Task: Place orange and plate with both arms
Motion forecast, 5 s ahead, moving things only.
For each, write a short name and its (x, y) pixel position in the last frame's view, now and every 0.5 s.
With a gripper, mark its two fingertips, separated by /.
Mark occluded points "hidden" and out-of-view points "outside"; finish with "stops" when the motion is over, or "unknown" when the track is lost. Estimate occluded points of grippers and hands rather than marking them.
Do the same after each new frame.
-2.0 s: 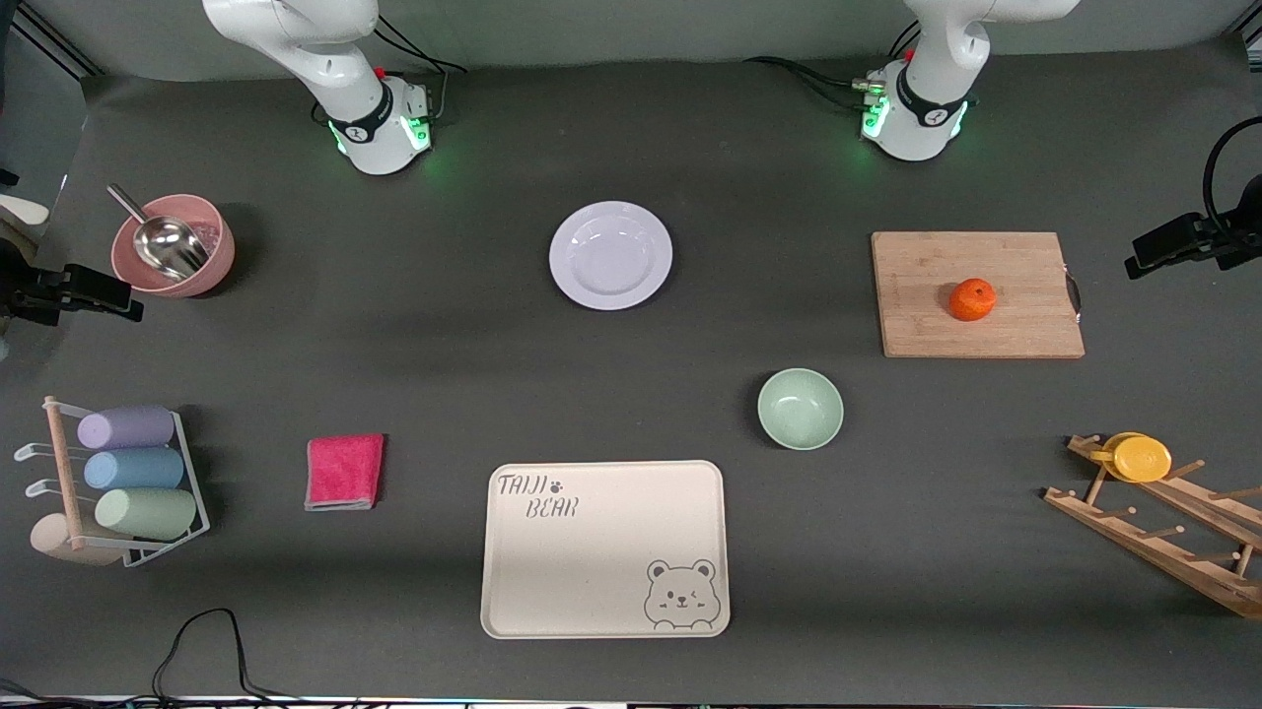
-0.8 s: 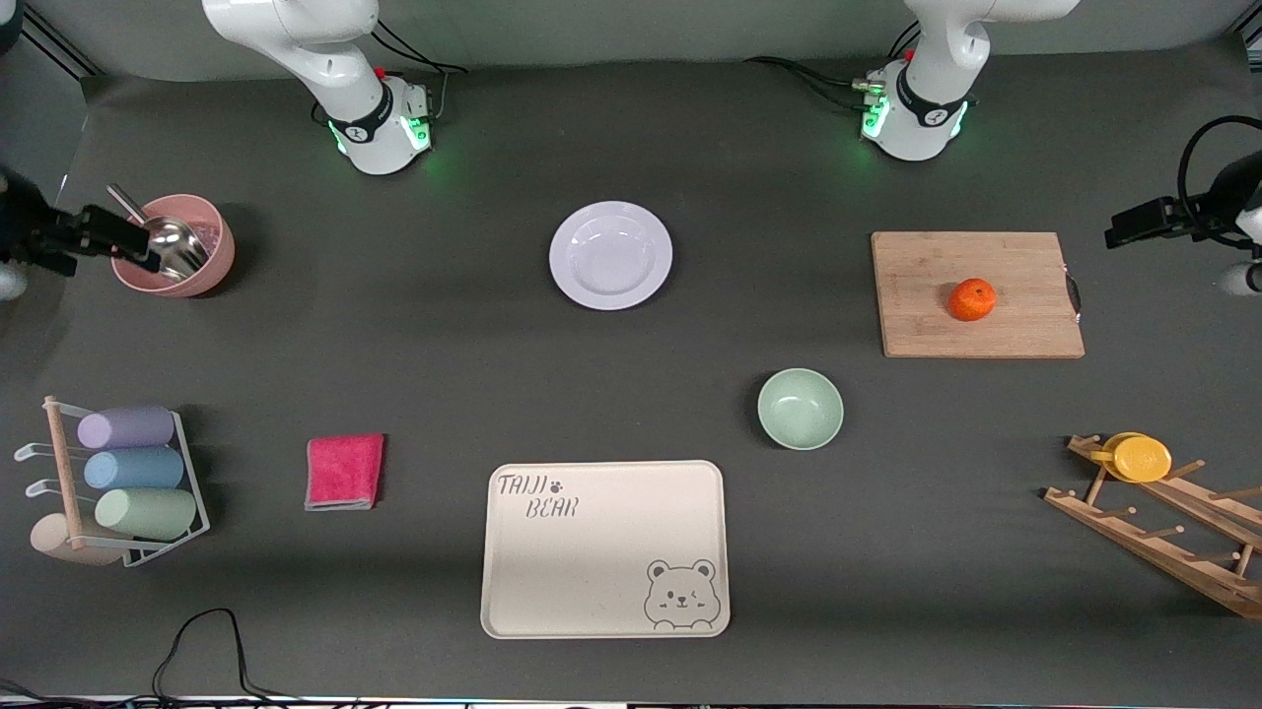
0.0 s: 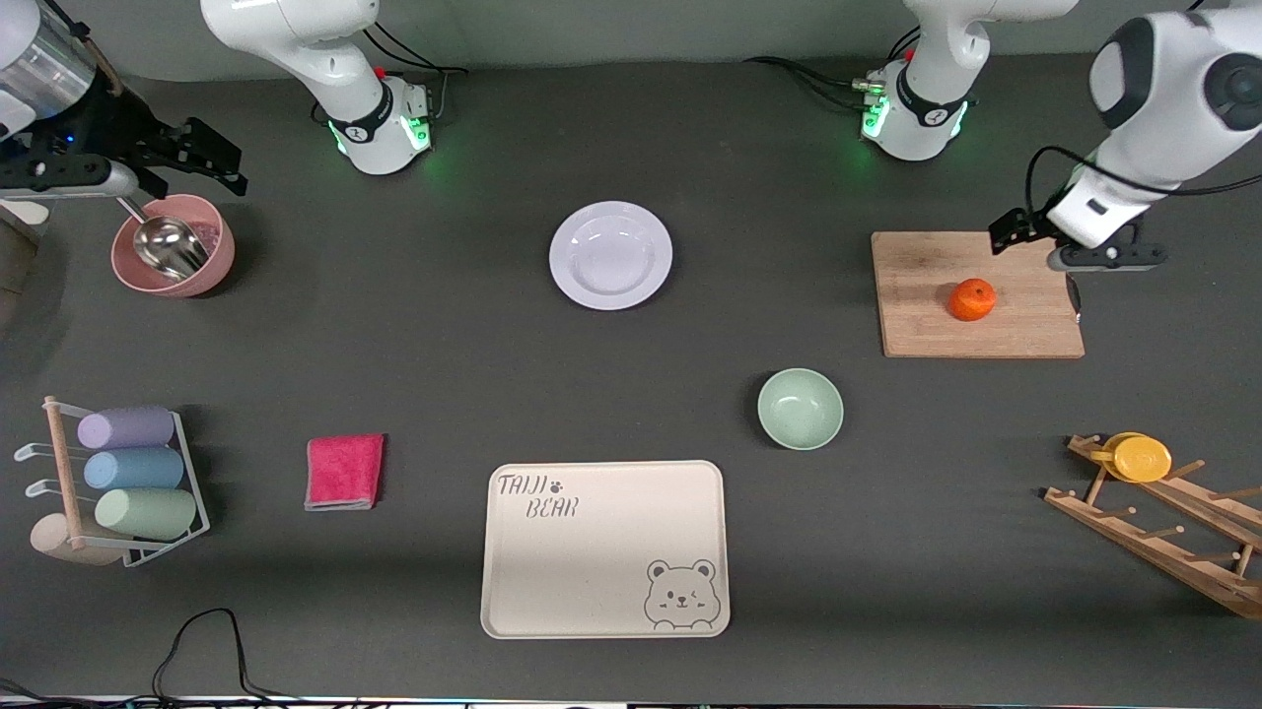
orange: (972, 299) (972, 299) (969, 301) (976, 298) (985, 294) (993, 242) (963, 195) (776, 201) hidden hidden (619, 252)
robot's left gripper: (998, 248)/(1058, 246) (965, 281)/(1019, 280) (950, 294)/(1002, 293) (955, 296)/(994, 296) (961, 293)/(998, 292) (1048, 204)/(1097, 202) (946, 183)/(997, 178) (758, 199)/(802, 190) (643, 183)/(683, 173) (605, 230)/(641, 218) (594, 242)/(627, 229)
robot's right gripper: (170, 193)/(243, 190) (269, 217)/(325, 208) (349, 234)/(388, 217) (404, 244)/(427, 221) (442, 258)/(453, 231) (462, 265)/(467, 240) (474, 260)/(475, 237) (477, 257)/(476, 237) stops

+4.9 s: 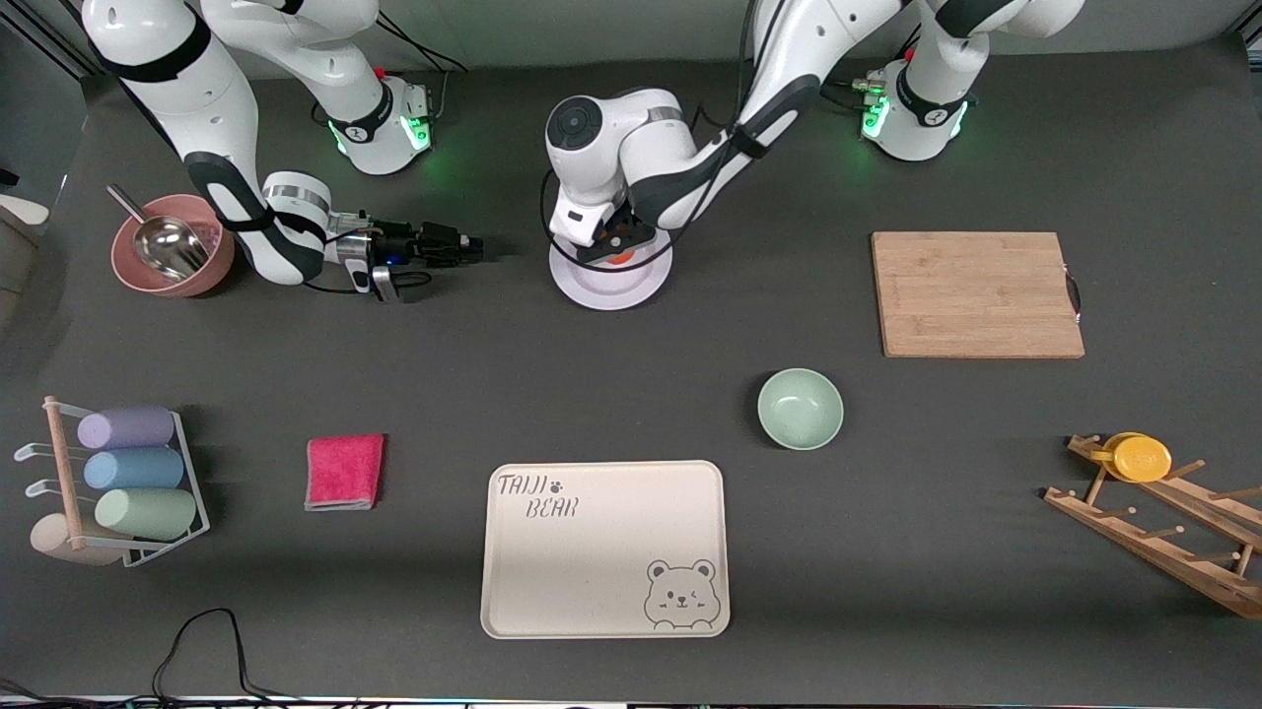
orange: (619, 250) (619, 258) (619, 258) (619, 258) (619, 258) (619, 258) (619, 258) (622, 258) (623, 265) (607, 264) (596, 291)
pale lavender plate: (609, 254) (609, 254) (609, 254) (609, 254) (609, 254) (609, 254) (609, 254) (614, 252) (615, 261) (598, 260) (585, 287)
robot's left gripper: (596, 244)/(629, 232) (595, 249)/(628, 236) (584, 261)/(630, 242) (645, 299)/(696, 272) (858, 354)/(920, 325) (1066, 361)/(1134, 333) (1117, 358)/(1187, 330) (1186, 330)/(1260, 309) (1108, 317)/(1183, 306) (1068, 311)/(1144, 302) (1078, 311)/(1155, 300)
robot's right gripper: (483, 254)/(483, 245) (483, 256)/(484, 246) (483, 257)/(483, 247) (492, 261)/(492, 251) (526, 267)/(528, 256) (546, 269)/(548, 258) (564, 268)/(566, 257) (570, 264)/(570, 263) (569, 273)/(569, 272) (549, 272)/(549, 271) (529, 285)/(529, 284)

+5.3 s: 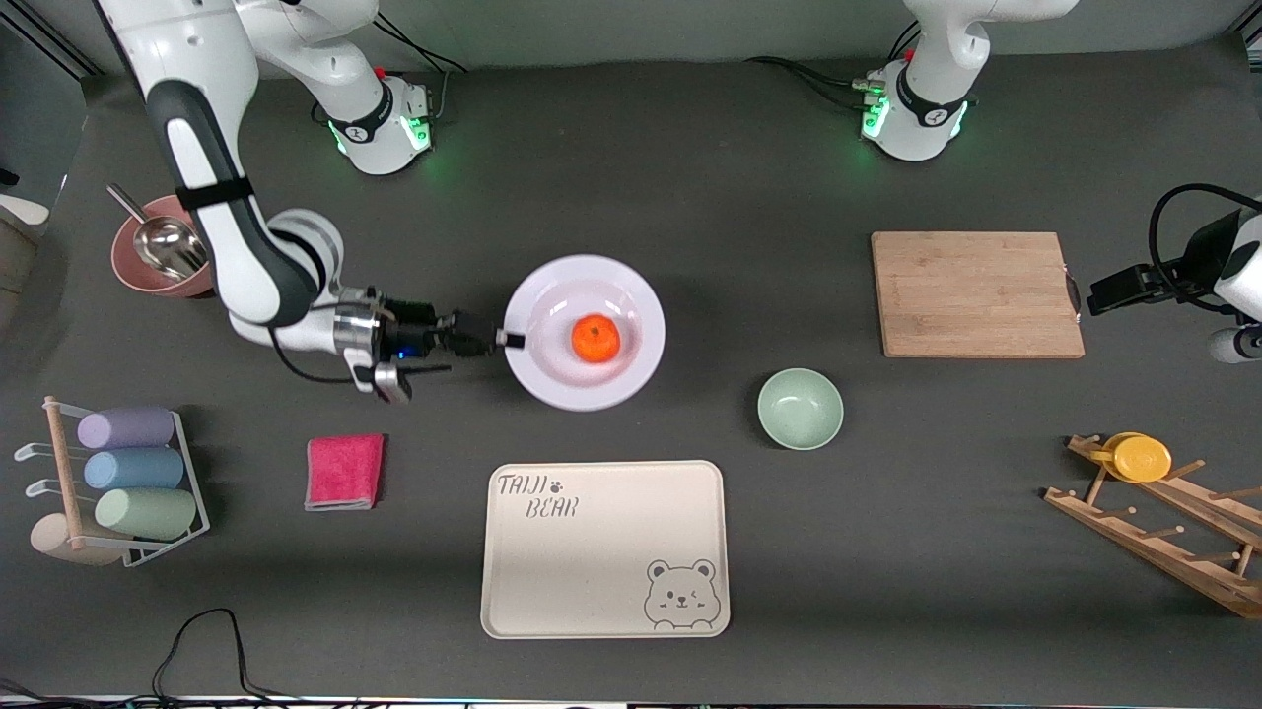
orange: (596, 339) (618, 453) (619, 504) (617, 532) stops
pale lavender plate: (584, 333) (606, 443) (607, 494) (606, 522) stops
robot's left gripper: (1093, 307)/(1172, 296) (1100, 308)/(1180, 297) (1112, 311)/(1192, 300) (1126, 325)/(1204, 314) (1123, 307)/(1208, 298) (1122, 290)/(1207, 282) (1124, 274)/(1210, 266) (1131, 253)/(1218, 244) (1139, 234)/(1229, 224) (1129, 238)/(1219, 229) (1118, 239)/(1208, 231)
robot's right gripper: (526, 339)/(526, 338) (547, 456)/(547, 456) (548, 529)/(548, 528) (550, 531)/(550, 531) (550, 531)/(551, 530) (542, 530)/(547, 528) (478, 533)/(498, 531) (380, 505)/(415, 496) (203, 409)/(258, 400) (101, 340)/(171, 337) (92, 338)/(165, 336)

